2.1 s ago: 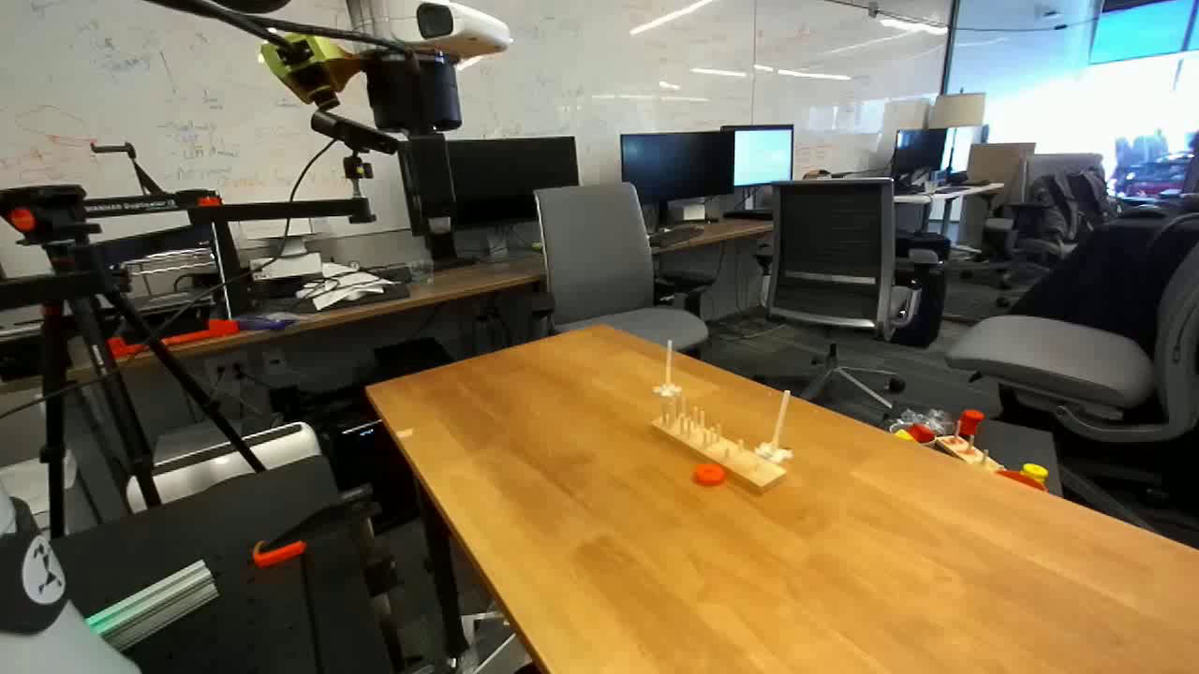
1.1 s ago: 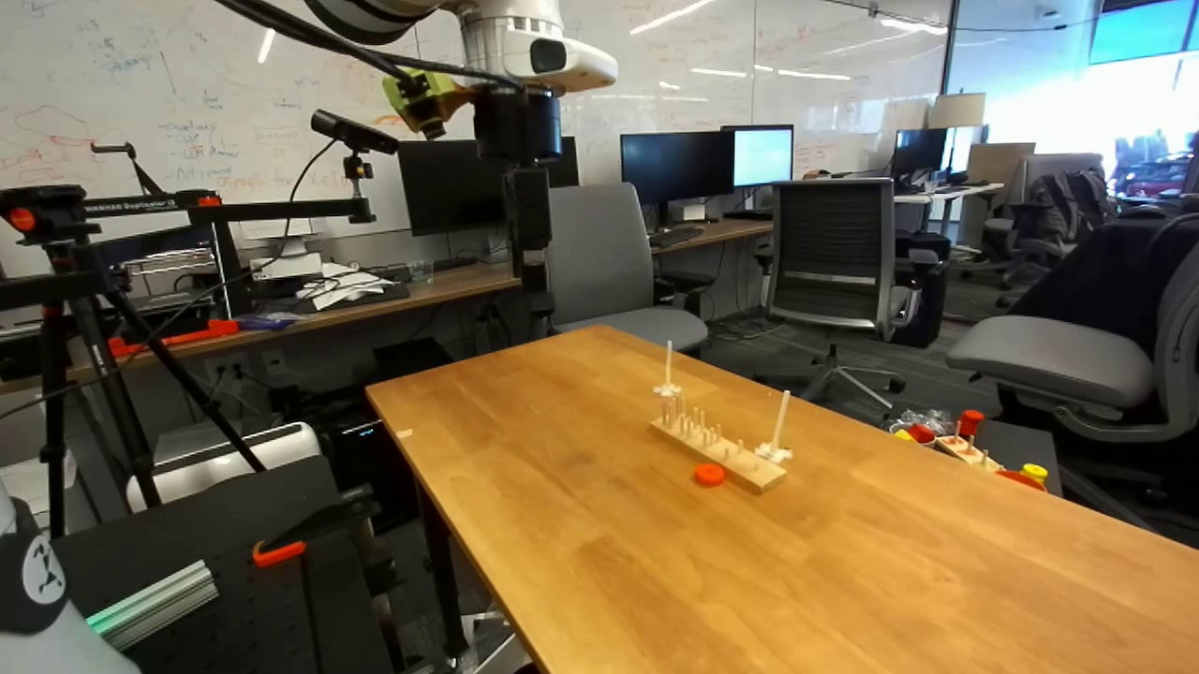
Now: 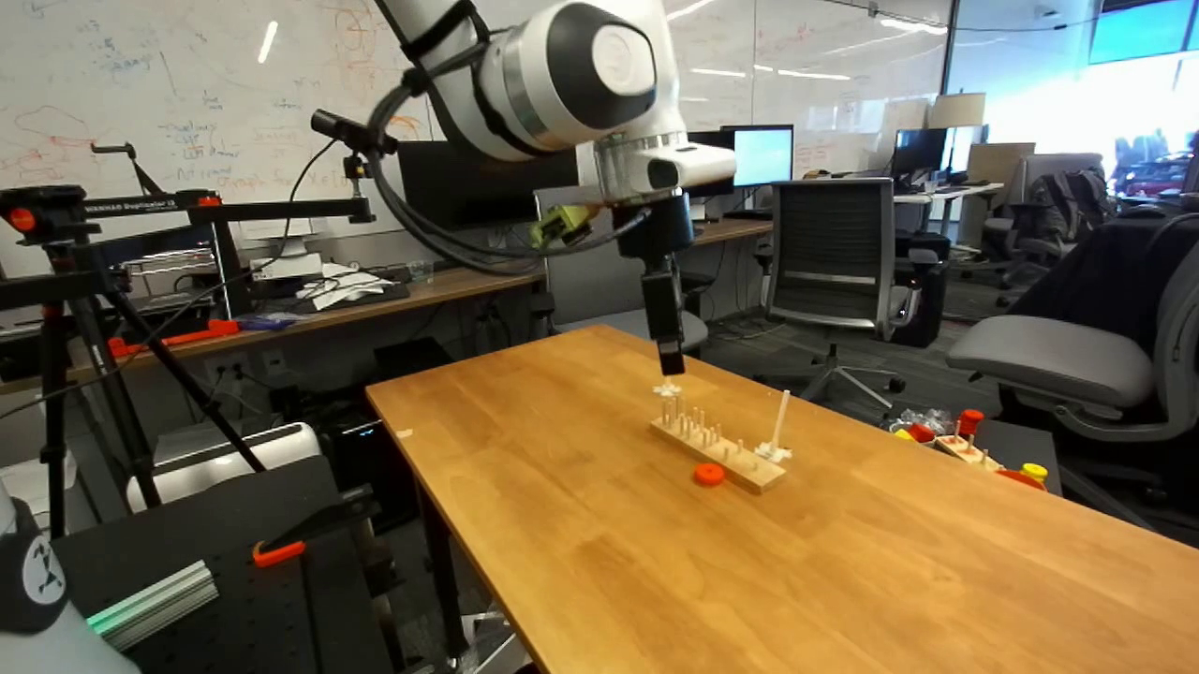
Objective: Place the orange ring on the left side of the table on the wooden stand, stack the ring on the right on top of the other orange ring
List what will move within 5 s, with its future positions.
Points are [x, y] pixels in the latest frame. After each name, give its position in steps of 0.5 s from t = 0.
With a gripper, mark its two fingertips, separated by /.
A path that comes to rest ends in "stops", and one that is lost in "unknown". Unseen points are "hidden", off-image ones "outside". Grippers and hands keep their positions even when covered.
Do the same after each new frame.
gripper: [674, 371]/[673, 342] [670, 422]/[674, 396] [670, 423]/[671, 400] [671, 425]/[652, 405] [666, 430]/[634, 416] [675, 436]/[645, 420] [696, 454]/[670, 431] [717, 476]/[688, 453] [729, 488]/[699, 465] [729, 484]/[700, 463] [725, 481]/[709, 469]

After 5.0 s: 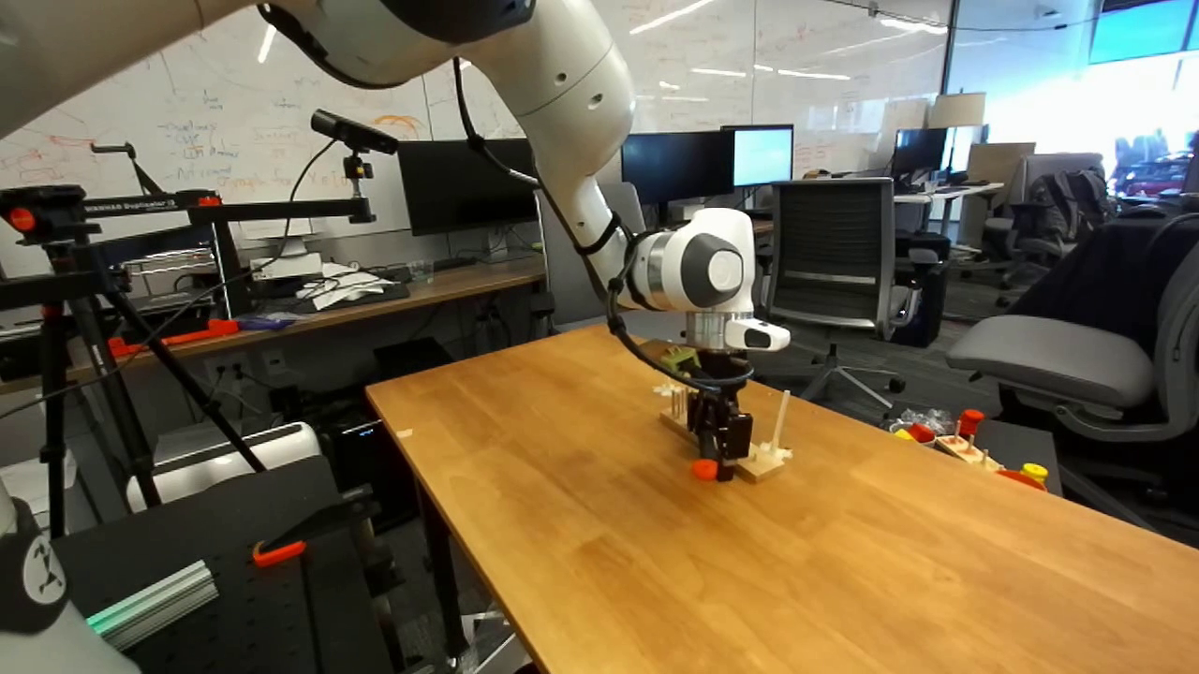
orange ring: [706, 468] [706, 468] [706, 468] [706, 468] [706, 468] [706, 468] [706, 472] [715, 449] [723, 417] stops
gripper: [725, 481]/[709, 469] [720, 478]/[695, 453] [714, 475]/[692, 448] [716, 482]/[693, 454] [718, 486]/[696, 456] [719, 488]/[702, 463] [713, 482]/[703, 466] [726, 466]/[715, 450] [731, 426]/[719, 412] stops

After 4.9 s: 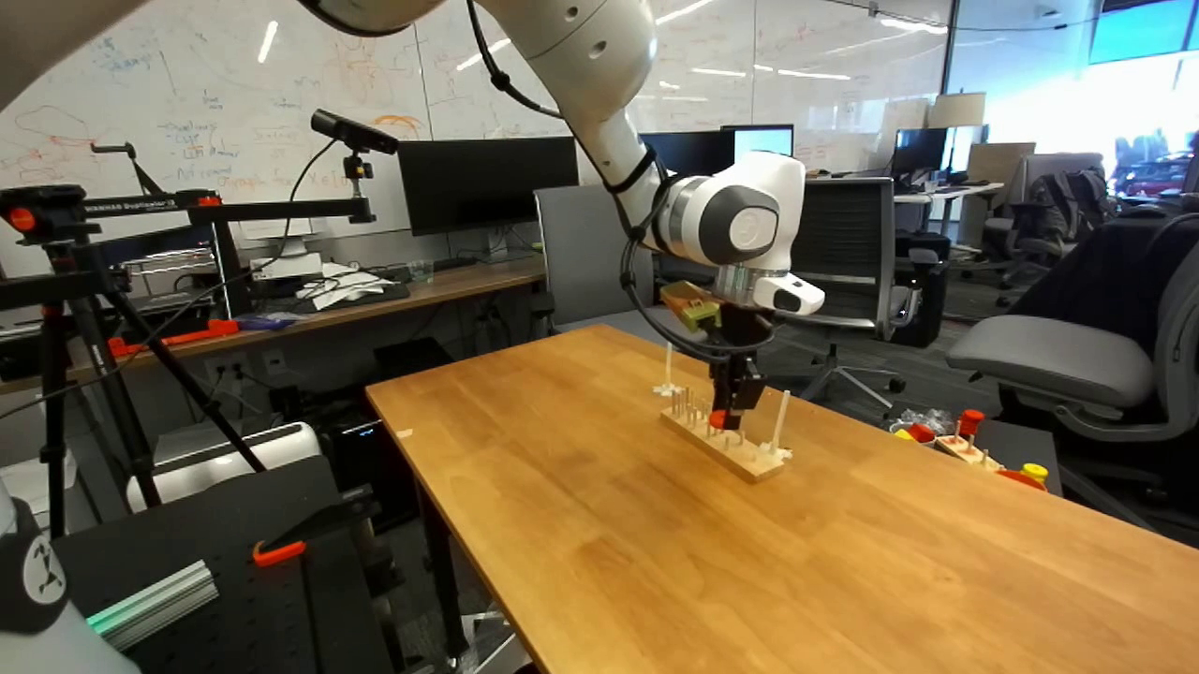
orange ring: [723, 419] [725, 425] [727, 431] [727, 432] [728, 440] stops
gripper: [730, 429]/[720, 415] [735, 433]/[725, 420] [735, 441]/[725, 427] [734, 441]/[725, 428] [737, 449]/[728, 436] [736, 460]/[725, 442] [764, 403]/[742, 376] [802, 384]/[776, 360] [787, 551]/[772, 507] [760, 603]/[752, 547] [773, 631]/[768, 570]

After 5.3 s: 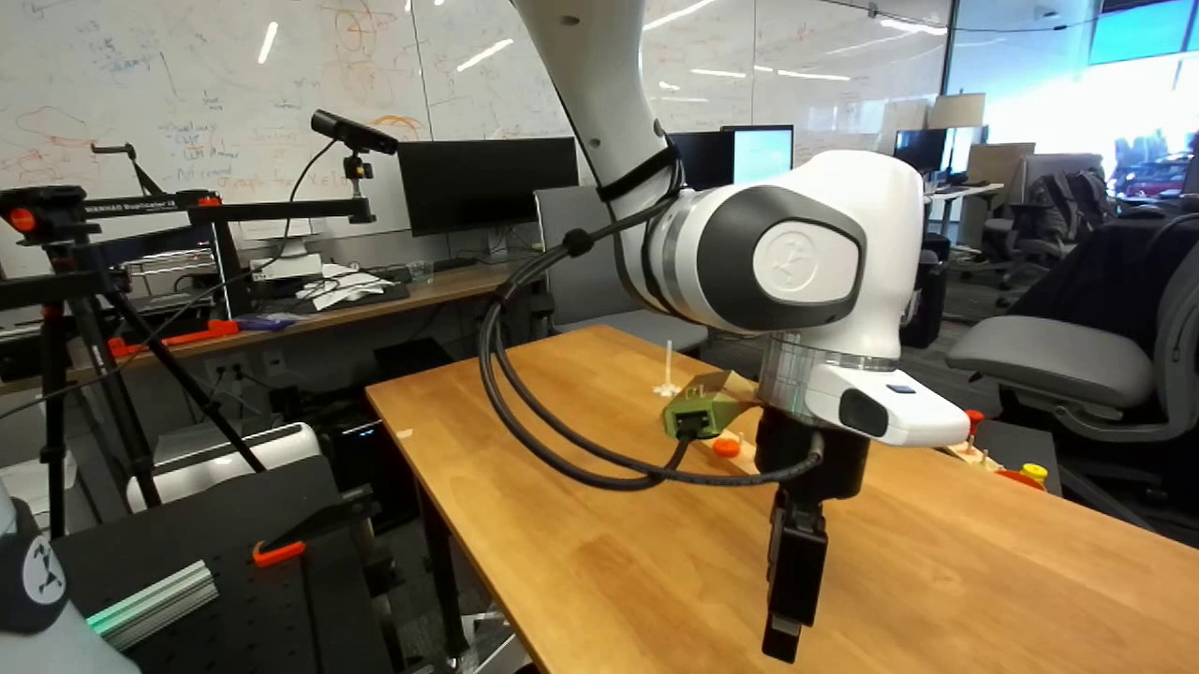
orange ring: hidden hidden hidden hidden hidden hidden hidden hidden hidden [784, 633] [767, 549]
gripper: [779, 654]/[778, 587] outside/[811, 666] outside/[853, 667] outside/[833, 670] outside/[833, 672] outside/[824, 672] outside outside outside [761, 645]/[772, 614] [747, 539]/[753, 515]

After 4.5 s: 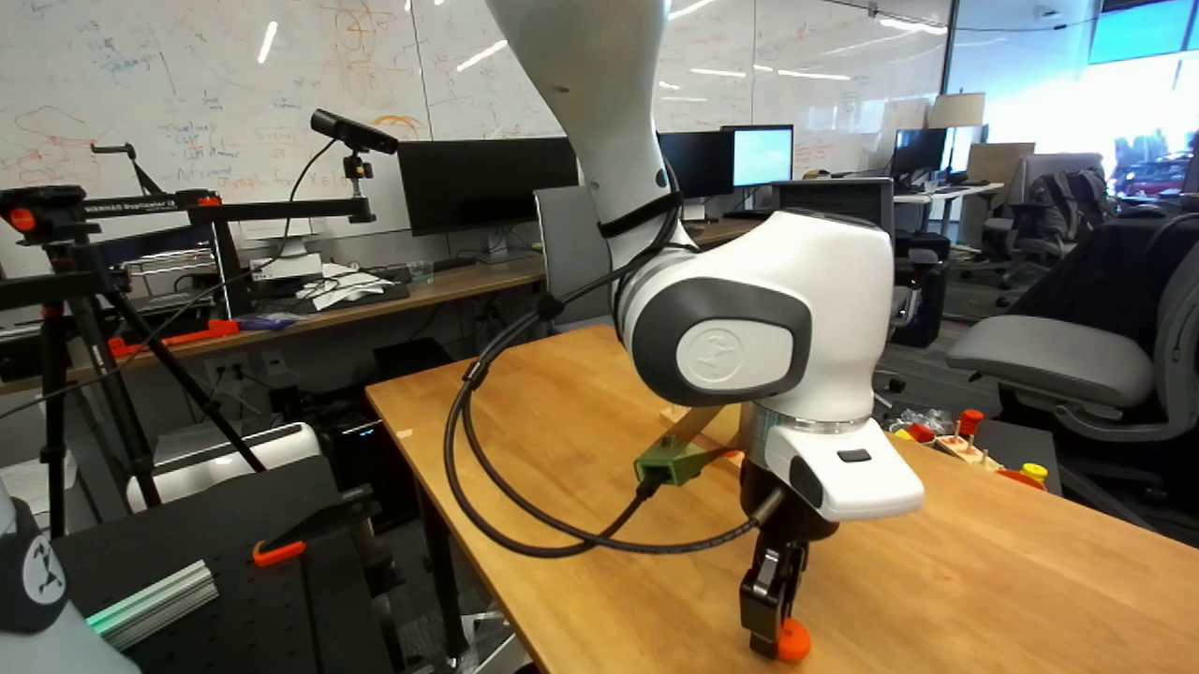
orange ring: [785, 638] [768, 555] [752, 472] [734, 448] [721, 441] stops
gripper: [763, 652]/[775, 621] [747, 545]/[754, 521] [737, 477]/[741, 457] [718, 459]/[722, 441] [705, 451]/[708, 435] [711, 445]/[715, 429] stops

